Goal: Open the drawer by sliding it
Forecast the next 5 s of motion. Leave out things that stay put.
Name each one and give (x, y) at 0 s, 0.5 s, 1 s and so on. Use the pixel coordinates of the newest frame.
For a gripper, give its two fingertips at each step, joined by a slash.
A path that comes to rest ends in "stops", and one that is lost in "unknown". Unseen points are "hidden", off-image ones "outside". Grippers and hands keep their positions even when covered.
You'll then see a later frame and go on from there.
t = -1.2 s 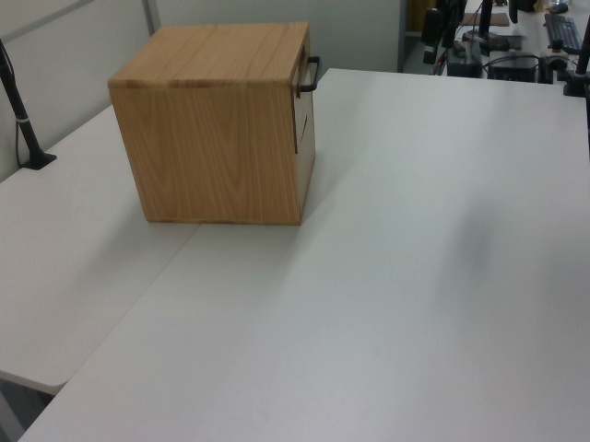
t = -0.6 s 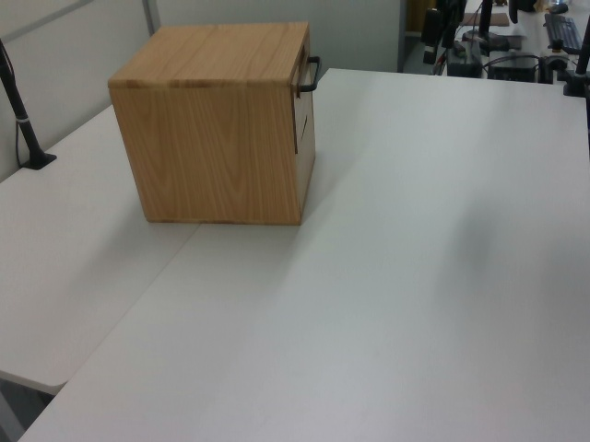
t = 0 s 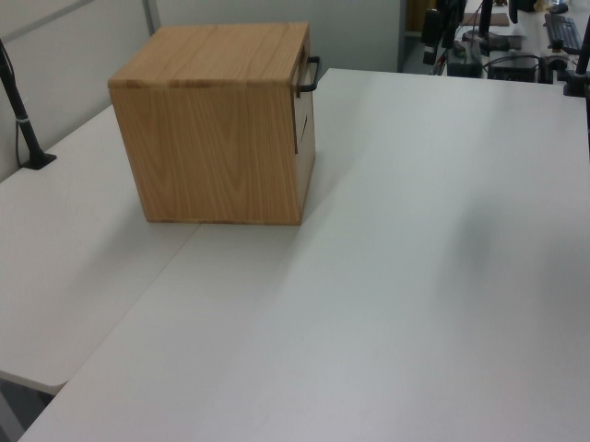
wooden drawer with black handle: (254, 90) (254, 90) (254, 90) (254, 90) (254, 90) (254, 90) (254, 90) (258, 90) (265, 90) (291, 90) (320, 91)
gripper: (446, 49)/(429, 64) (446, 49)/(429, 64) (449, 50)/(425, 63) (425, 57)/(386, 58) (378, 59)/(345, 46) (342, 70)/(320, 59) (332, 78)/(314, 69) (325, 74)/(318, 70) (329, 74)/(323, 71) (358, 74)/(351, 72) (388, 74)/(381, 73)

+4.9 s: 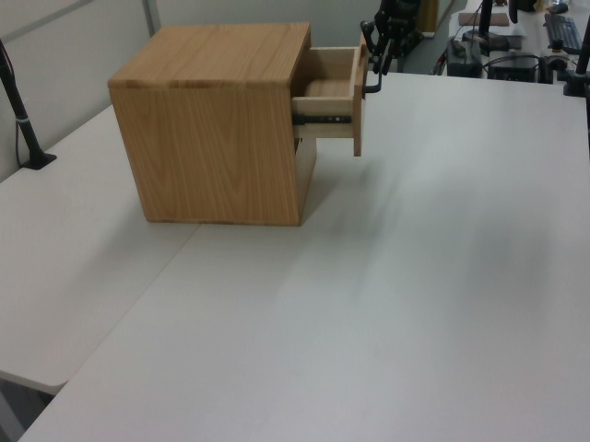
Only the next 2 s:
wooden drawer with black handle: (316, 91) (332, 91) (347, 92) stops
gripper: (383, 74)/(376, 73) (402, 74)/(396, 74) (423, 67)/(406, 68) (445, 43)/(409, 46) (455, 40)/(426, 50)

